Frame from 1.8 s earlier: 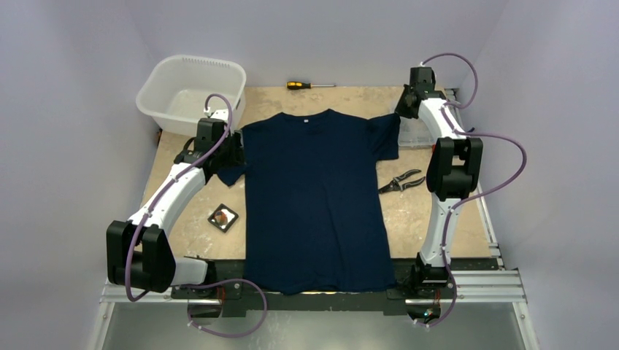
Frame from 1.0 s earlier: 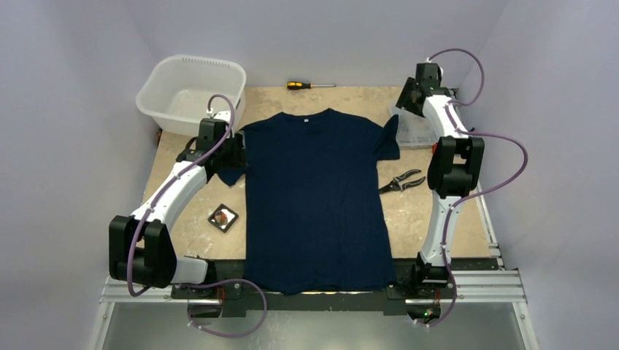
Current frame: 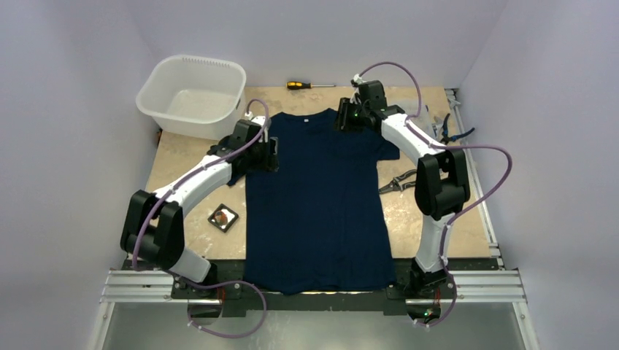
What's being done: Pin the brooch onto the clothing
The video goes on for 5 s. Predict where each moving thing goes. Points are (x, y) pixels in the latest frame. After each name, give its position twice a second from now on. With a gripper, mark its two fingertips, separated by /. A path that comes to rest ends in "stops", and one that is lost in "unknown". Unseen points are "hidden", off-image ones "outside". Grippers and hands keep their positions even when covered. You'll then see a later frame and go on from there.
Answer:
robot's left gripper: (261, 164)/(277, 165) (272, 147)/(287, 147) (280, 142)/(294, 141) (287, 133)/(301, 132) (283, 133)/(297, 133) (265, 157)/(281, 157) (260, 202)/(275, 202) (259, 213)/(273, 212) (256, 213)/(271, 212) (249, 205)/(264, 204) (230, 205)/(246, 199)
robot's right gripper: (333, 127)/(341, 129) (334, 131)/(342, 132) (346, 126)/(352, 128) (353, 119)/(357, 121) (354, 115)/(364, 119) (354, 143)/(367, 146) (363, 186)/(374, 189) (361, 193)/(371, 197) (369, 193)/(379, 197) (373, 184)/(385, 189) (363, 171)/(384, 177)

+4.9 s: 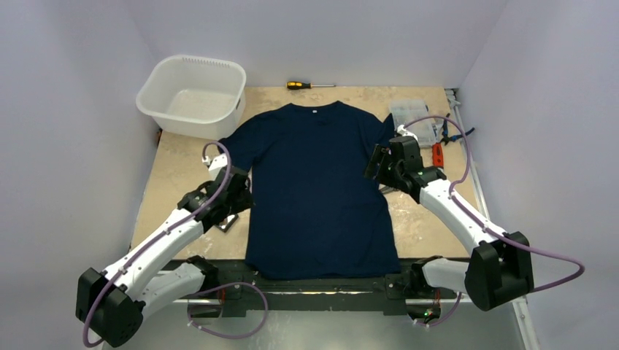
robot's left gripper: (232, 205)/(248, 199) (217, 211)/(233, 202) (212, 214)/(227, 204) (215, 209)/(228, 201) (226, 175)/(234, 171) (229, 146)/(235, 143) (231, 135)/(237, 133) (226, 143)/(231, 142) (227, 151)/(232, 149) (225, 149)/(230, 146) (215, 141)/(229, 134)
robot's right gripper: (364, 172)/(383, 178) (362, 168)/(384, 174) (362, 169)/(384, 174) (359, 171)/(379, 176) (358, 160)/(372, 164) (362, 149)/(375, 154) (361, 149)/(374, 154) (360, 150)/(372, 154) (360, 150)/(372, 155) (362, 149)/(374, 154) (376, 142)/(389, 147)

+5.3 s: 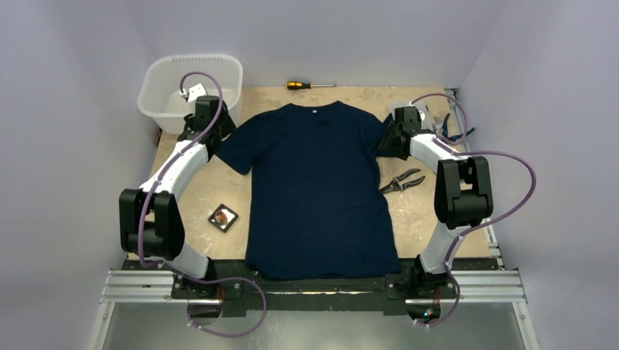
robot's left gripper: (210, 133)/(226, 124) (207, 145)/(224, 137) (208, 152)/(225, 146) (208, 153)/(226, 147) (208, 152)/(226, 146) (208, 152)/(226, 146) (209, 153)/(227, 147) (209, 153)/(227, 147) (210, 153)/(228, 147) (212, 152)/(229, 146) (247, 148)/(261, 146)
robot's right gripper: (383, 148)/(395, 153) (392, 147)/(396, 149) (404, 148)/(404, 148) (406, 146)/(412, 149) (390, 106)/(395, 108) (389, 117)/(390, 118) (393, 112)/(395, 113) (387, 114)/(396, 117) (395, 121)/(401, 122) (401, 122)/(401, 122) (402, 117)/(402, 117)

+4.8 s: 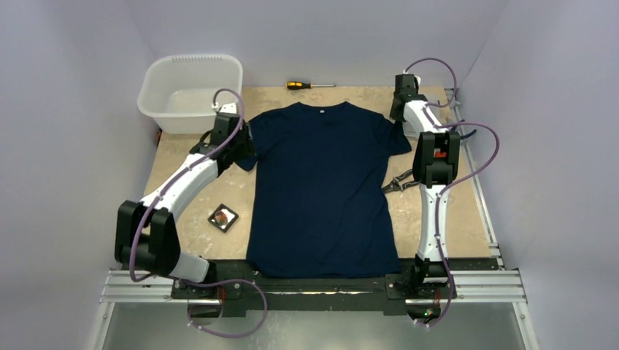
clear plastic organizer box: (415, 117) (415, 117) (415, 117) (414, 116) (414, 116) (413, 116) (404, 104) stops
robot's left gripper: (235, 152)/(250, 149) (256, 148)/(268, 146) (250, 148)/(262, 146) (248, 145)/(262, 142) (236, 133)/(254, 130) (230, 149)/(249, 148) stops
robot's right gripper: (402, 117)/(402, 117) (398, 116)/(403, 117) (402, 113)/(414, 118) (397, 140)/(405, 143) (400, 134)/(417, 143) (417, 111)/(433, 121) (406, 96)/(420, 104) (409, 95)/(426, 104) (391, 116)/(404, 120) (381, 129)/(394, 131) (384, 126)/(396, 127)

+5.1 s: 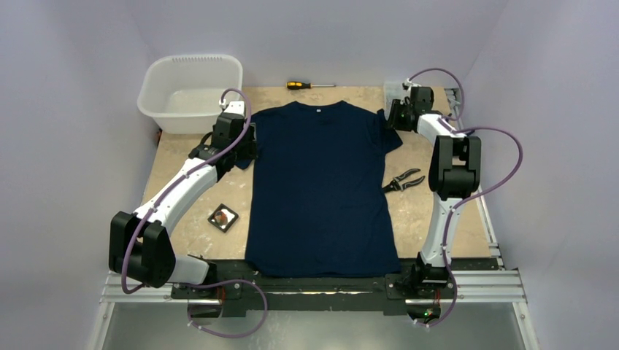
robot's left gripper: (233, 149)/(251, 148) (233, 149)/(251, 148) (233, 149)/(251, 148) (232, 148)/(250, 147) (232, 148)/(250, 147) (233, 148)/(250, 147) (233, 149)/(251, 148) (245, 183)/(259, 182) (261, 206)/(273, 205) (261, 208)/(271, 206) (249, 218)/(262, 215)
robot's right gripper: (387, 124)/(394, 125) (385, 127)/(395, 128) (389, 127)/(389, 127) (396, 110)/(396, 110) (409, 123)/(409, 123) (416, 147)/(416, 147) (416, 134)/(429, 141) (369, 152)/(376, 154) (363, 186)/(364, 186) (366, 189)/(367, 189) (369, 195)/(371, 196)

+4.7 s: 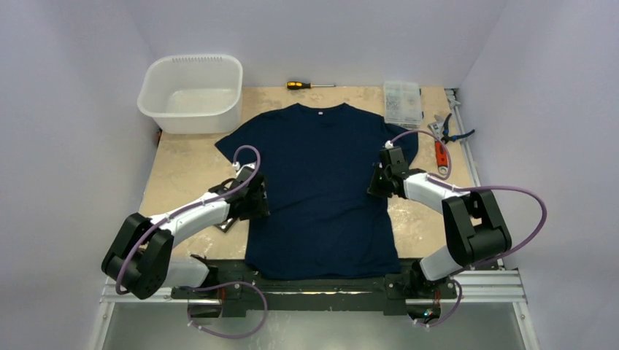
round orange brooch: (221, 218) (221, 218) hidden hidden hidden hidden hidden hidden hidden (264, 158) (286, 158)
robot's left gripper: (256, 215)/(266, 213) (240, 204)/(254, 200) (215, 211)/(227, 204) (212, 215)/(221, 211) (216, 215)/(226, 210) (219, 215)/(222, 214) (217, 213)/(217, 213) (218, 199)/(218, 199) (230, 176)/(230, 176) (260, 155)/(260, 155) (287, 153)/(287, 153)
robot's right gripper: (367, 192)/(368, 192) (365, 182)/(373, 184) (362, 179)/(370, 181) (362, 182)/(369, 183) (363, 183)/(370, 184) (363, 184)/(370, 185) (363, 185)/(370, 185) (364, 184)/(371, 185) (357, 176)/(365, 177) (334, 165)/(345, 162) (303, 169)/(312, 162)

